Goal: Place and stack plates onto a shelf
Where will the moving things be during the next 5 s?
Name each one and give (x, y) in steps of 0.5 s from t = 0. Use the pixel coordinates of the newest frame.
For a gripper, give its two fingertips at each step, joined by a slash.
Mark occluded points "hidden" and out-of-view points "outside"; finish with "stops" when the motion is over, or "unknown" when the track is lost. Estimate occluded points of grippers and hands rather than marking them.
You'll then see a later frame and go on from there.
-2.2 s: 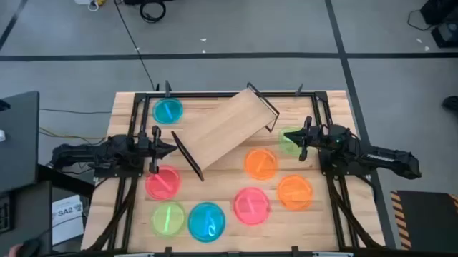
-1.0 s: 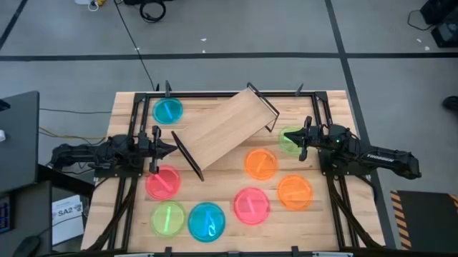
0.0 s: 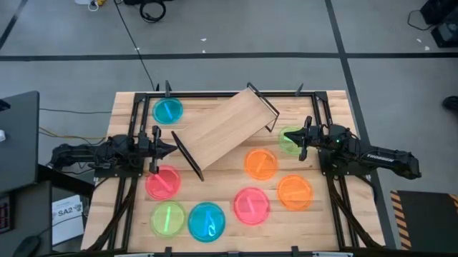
robot's right gripper: (284, 133)/(284, 133) (284, 134)/(284, 133) (284, 133)/(284, 132) (284, 132)/(286, 125) (289, 125)/(293, 118) (297, 118)/(306, 111) (300, 119)/(308, 112) (297, 121)/(304, 116) (294, 122)/(301, 116) (294, 125)/(300, 119) (292, 130)/(298, 123)

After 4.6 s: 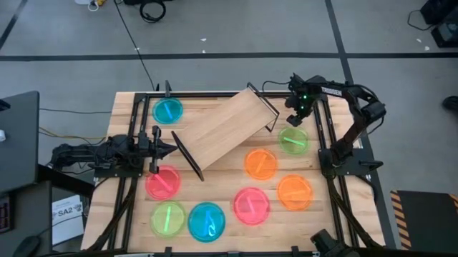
translucent green plate: (293, 141) (293, 141) (293, 141) (293, 140) (291, 139) (291, 137) (292, 132) (293, 114) (289, 84) (276, 71) (258, 89)
robot's right gripper: (293, 127)/(299, 121) (292, 130)/(297, 123) (293, 130)/(296, 125) (294, 128)/(295, 126) (295, 127)/(295, 127) (296, 128)/(296, 128) (299, 120)/(299, 120) (301, 99)/(301, 99) (302, 71)/(302, 71) (289, 63)/(289, 63) (271, 76)/(271, 76)

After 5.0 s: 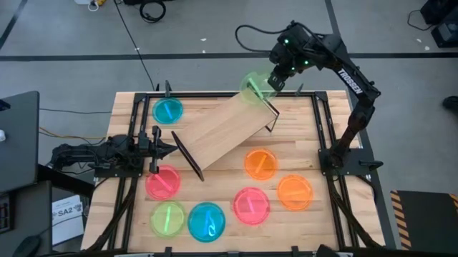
translucent green plate: (258, 89) (248, 99) (245, 113) (244, 113) (244, 113) (244, 113) stops
robot's left gripper: (177, 148)/(177, 148) (177, 148)/(177, 148) (177, 148)/(177, 148) (177, 148)/(177, 148) (177, 148)/(177, 148) (177, 148)/(177, 148) (177, 148)/(177, 148) (177, 148)/(177, 148) (177, 148)/(177, 148) (172, 143)/(172, 143) (162, 121)/(163, 126)
robot's right gripper: (271, 76)/(271, 76) (262, 85)/(262, 85) (255, 100)/(255, 100) (256, 102)/(256, 102) (255, 100)/(255, 100) (255, 100)/(255, 100) (254, 101)/(255, 99) (251, 100)/(254, 96) (251, 101)/(255, 95) (252, 100)/(256, 93) (252, 104)/(257, 98)

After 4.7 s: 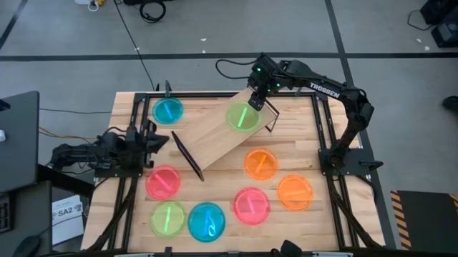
robot's left gripper: (168, 136)/(168, 137) (157, 112)/(160, 117) (156, 105)/(161, 110) (151, 105)/(156, 110) (154, 108)/(158, 113) (159, 109)/(163, 114) (168, 111)/(172, 116) (175, 113)/(179, 117) (181, 113)/(185, 117) stops
robot's right gripper: (251, 100)/(256, 94) (252, 106)/(256, 100) (250, 108)/(254, 101) (250, 108)/(254, 100) (250, 108)/(254, 100) (256, 105)/(259, 97) (260, 106)/(263, 98) stops

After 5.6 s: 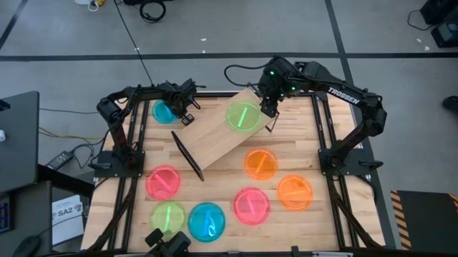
translucent blue plate: (167, 110) (164, 108) (160, 101) (160, 96) (171, 93) (192, 109) (207, 124) (211, 131) (214, 134) stops
robot's left gripper: (180, 114)/(180, 115) (176, 113)/(176, 113) (171, 108)/(171, 108) (166, 101)/(166, 101) (176, 106)/(176, 106) (192, 122)/(192, 122) (201, 140)/(201, 140) (208, 149)/(208, 149) (208, 151)/(208, 152) stops

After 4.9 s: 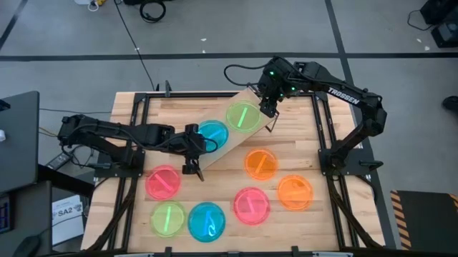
robot's right gripper: (259, 106)/(263, 98) (259, 106)/(263, 98) (259, 106)/(263, 98) (259, 106)/(263, 98) (259, 107)/(263, 99) (268, 129)/(270, 121) (279, 141)/(281, 131) (289, 148)/(293, 141) (279, 156)/(283, 150) (276, 160)/(281, 155) (273, 163)/(278, 157)

